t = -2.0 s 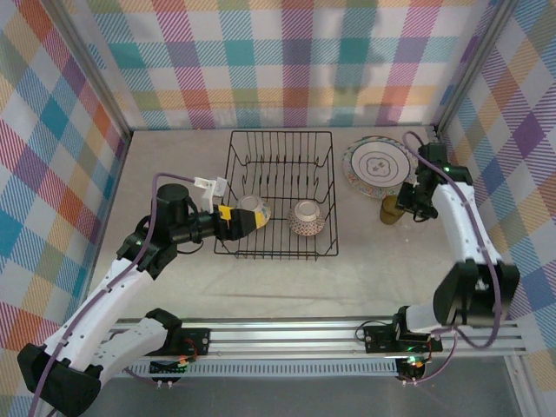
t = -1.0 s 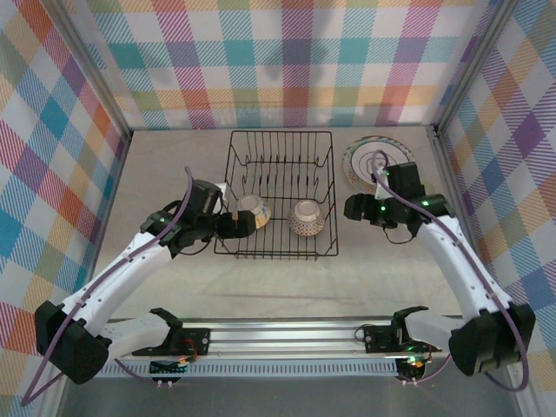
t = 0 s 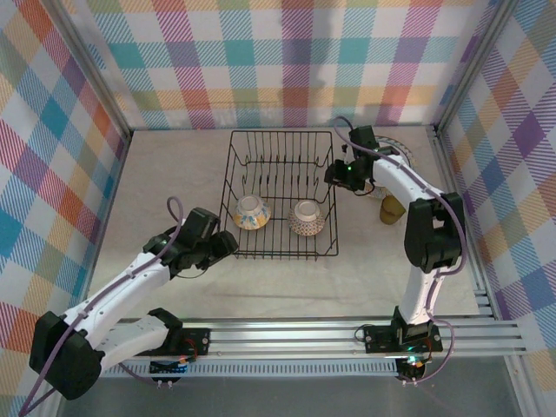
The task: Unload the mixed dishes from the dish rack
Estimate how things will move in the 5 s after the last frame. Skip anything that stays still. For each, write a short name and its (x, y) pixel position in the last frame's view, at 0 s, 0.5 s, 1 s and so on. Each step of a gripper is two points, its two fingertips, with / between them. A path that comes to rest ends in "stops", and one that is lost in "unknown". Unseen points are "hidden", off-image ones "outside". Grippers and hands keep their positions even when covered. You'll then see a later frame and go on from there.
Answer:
black wire dish rack: (279, 195) (280, 195) (283, 200) (287, 205) stops
brown and white patterned bowl: (307, 218) (307, 218) (307, 228) (308, 239) (293, 245) (282, 246) (277, 246) (278, 246) (278, 243) (277, 240) (276, 237)
yellow and blue floral bowl: (252, 212) (252, 211) (256, 211) (261, 211) (258, 207) (259, 202) (262, 199) stops
robot's left gripper: (216, 255)/(232, 245) (220, 249)/(225, 246) (214, 243)/(218, 241) (208, 233)/(213, 231) (200, 218)/(205, 216) (196, 202)/(200, 201) (204, 190)/(205, 189) (198, 188)/(212, 181) (180, 177)/(204, 166) (223, 223)/(246, 217) (228, 225)/(251, 218)
robot's right gripper: (328, 181)/(338, 184) (330, 181)/(331, 182) (335, 191)/(336, 192) (342, 213)/(343, 213) (334, 229)/(334, 230) (316, 240)/(318, 242) (307, 246)/(328, 252) (307, 232)/(335, 231) (277, 241)/(298, 233) (282, 241)/(295, 236) (281, 230)/(286, 228)

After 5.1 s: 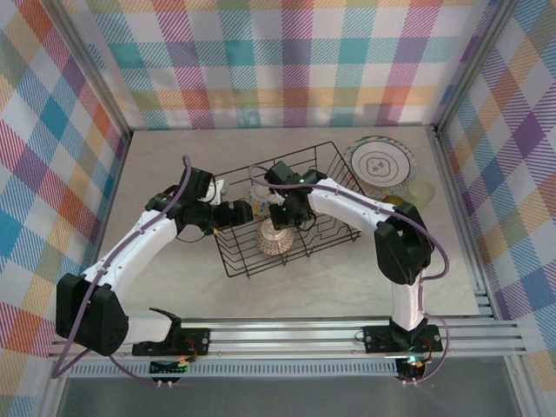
brown and white patterned bowl: (276, 236) (275, 233) (275, 233) (275, 232) (273, 230) (267, 226) (267, 223) (272, 221) stops
robot's left gripper: (229, 225)/(251, 218) (233, 222)/(255, 214) (241, 212)/(264, 206) (241, 217)/(264, 212) (243, 219)/(266, 213) (244, 217)/(266, 211) (245, 216)/(267, 209) (247, 217)/(268, 210) (248, 217)/(269, 209) (248, 215)/(269, 206) (246, 214)/(266, 204)
robot's right gripper: (280, 225)/(285, 224) (276, 220)/(291, 218) (279, 229)/(298, 230) (279, 229)/(299, 235) (278, 225)/(294, 233) (270, 221)/(284, 228) (271, 219)/(278, 223) (275, 220)/(277, 220) (286, 231)/(292, 233) (271, 221)/(296, 229) (271, 217)/(293, 232)

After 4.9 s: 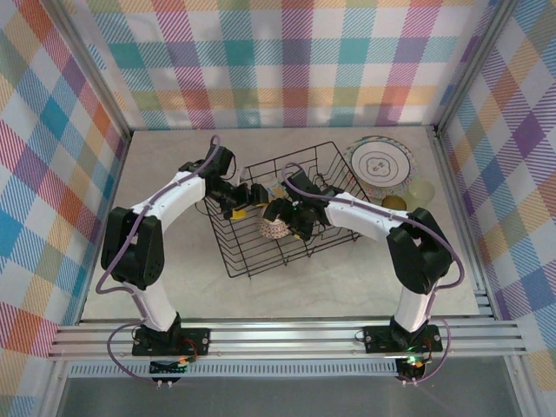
robot's right gripper: (270, 219)/(293, 232) (275, 215)/(292, 231) (280, 217)/(288, 227) (280, 218)/(286, 224) (281, 219)/(286, 224) (281, 217)/(284, 221) (279, 213)/(285, 220) (280, 216)/(295, 228) (280, 218)/(288, 225) stops

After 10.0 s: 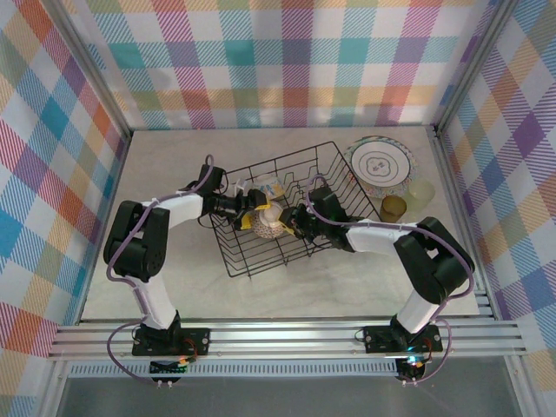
black wire dish rack: (286, 208) (286, 208) (287, 209) (288, 209) (300, 215) stops
brown and white patterned bowl: (268, 220) (270, 215) (271, 216) (269, 217) (270, 221) (264, 177) (203, 167) (176, 164) (177, 168) (178, 174) (179, 175)
yellow and blue floral bowl: (268, 187) (268, 186) (269, 189) (271, 197) (282, 204) stops
robot's left gripper: (259, 221)/(271, 207) (260, 216)/(269, 204) (264, 212)/(267, 205) (268, 208)/(269, 206) (267, 209)/(268, 207) (264, 169)/(264, 168) (218, 152)/(220, 152) (191, 164)/(193, 163) (192, 169)/(193, 169) (193, 177)/(194, 177) (188, 178)/(199, 178)
robot's right gripper: (281, 221)/(285, 225) (285, 216)/(288, 219) (288, 212)/(290, 214) (288, 219)/(290, 221) (299, 228)/(302, 231) (302, 217)/(309, 222) (295, 216)/(316, 221) (296, 225)/(320, 222) (297, 234)/(321, 231) stops

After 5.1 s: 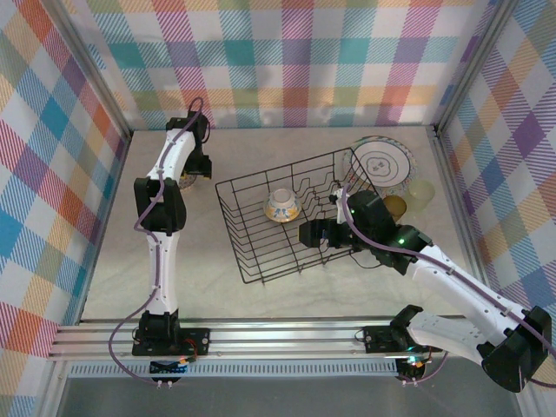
robot's left gripper: (186, 178)/(203, 178) (171, 153)/(202, 145) (205, 186)/(230, 175) (238, 199)/(260, 189) (248, 204)/(269, 192) (246, 207)/(267, 195) (246, 207)/(268, 195) (259, 192)/(282, 185) (259, 202)/(282, 197) (261, 205)/(280, 200) (267, 204)/(282, 200)
robot's right gripper: (300, 232)/(324, 230) (297, 220)/(325, 224) (282, 204)/(310, 217) (281, 202)/(304, 220) (281, 202)/(300, 219) (286, 208)/(299, 219) (288, 209)/(306, 225) (286, 207)/(301, 223) (286, 207)/(303, 223) (288, 205)/(309, 220) (292, 202)/(313, 217)

